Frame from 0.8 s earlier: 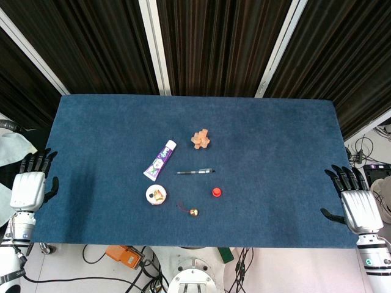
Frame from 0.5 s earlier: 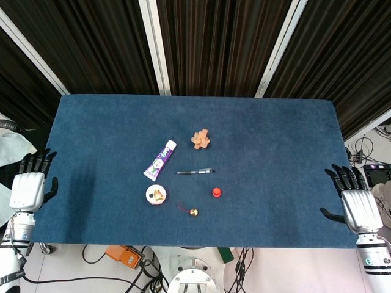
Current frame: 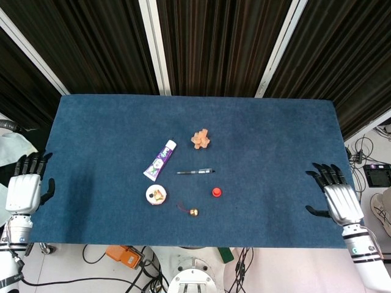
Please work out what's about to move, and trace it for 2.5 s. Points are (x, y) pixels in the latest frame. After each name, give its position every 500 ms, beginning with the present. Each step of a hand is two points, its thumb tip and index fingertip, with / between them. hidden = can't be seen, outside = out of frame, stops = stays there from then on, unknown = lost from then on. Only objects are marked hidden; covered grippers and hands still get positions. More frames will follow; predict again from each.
small red cap: (217, 192) (217, 192) (217, 192) (216, 192) (209, 183) (197, 165)
right robot hand: (306, 207)/(306, 172) (255, 199)/(250, 176) (222, 194)/(215, 180) (218, 195)/(212, 185) (210, 187)/(205, 179) (197, 170)/(194, 162)

